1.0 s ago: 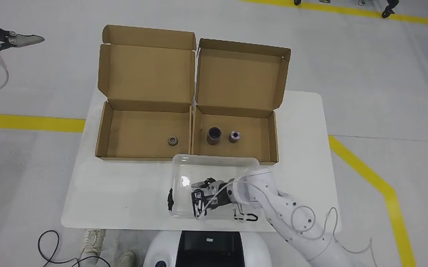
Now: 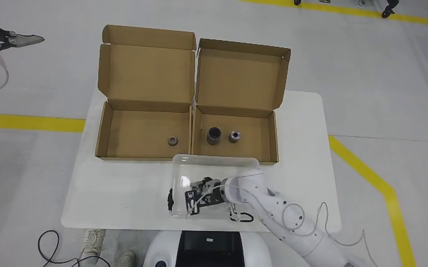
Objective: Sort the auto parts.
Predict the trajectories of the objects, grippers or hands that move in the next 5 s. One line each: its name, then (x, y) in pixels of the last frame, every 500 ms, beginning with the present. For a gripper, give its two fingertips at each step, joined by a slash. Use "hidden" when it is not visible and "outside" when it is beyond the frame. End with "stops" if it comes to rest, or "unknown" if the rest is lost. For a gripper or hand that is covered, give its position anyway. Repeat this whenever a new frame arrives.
tapered roller bearing: hidden hidden (181, 169) (167, 150) (168, 111) (175, 87) (171, 89) (171, 89) (174, 95) (177, 105) (169, 115)
robot's right gripper: (196, 195)/(195, 190) (191, 186)/(192, 181) (181, 177)/(182, 171) (163, 156)/(164, 148) (166, 117)/(168, 107) (170, 96)/(174, 85) (167, 100)/(170, 88) (167, 100)/(170, 88) (171, 98)/(174, 89) (170, 111)/(173, 105) (165, 119)/(167, 114)

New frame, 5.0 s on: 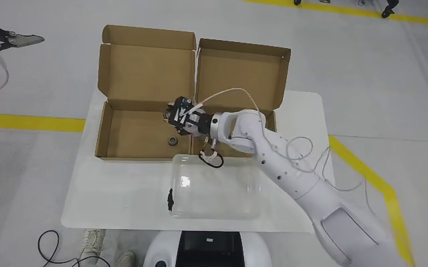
tapered roller bearing: (169, 115) hidden hidden hidden (169, 136) stops
robot's right gripper: (165, 119)/(167, 114) (162, 127)/(163, 122) (163, 131)/(164, 127) (159, 135)/(165, 117) (143, 132)/(150, 106) (165, 133)/(185, 94) (207, 147)/(235, 106) (256, 151)/(296, 123) (266, 154)/(309, 130) (276, 158)/(323, 137) (276, 158)/(323, 137)

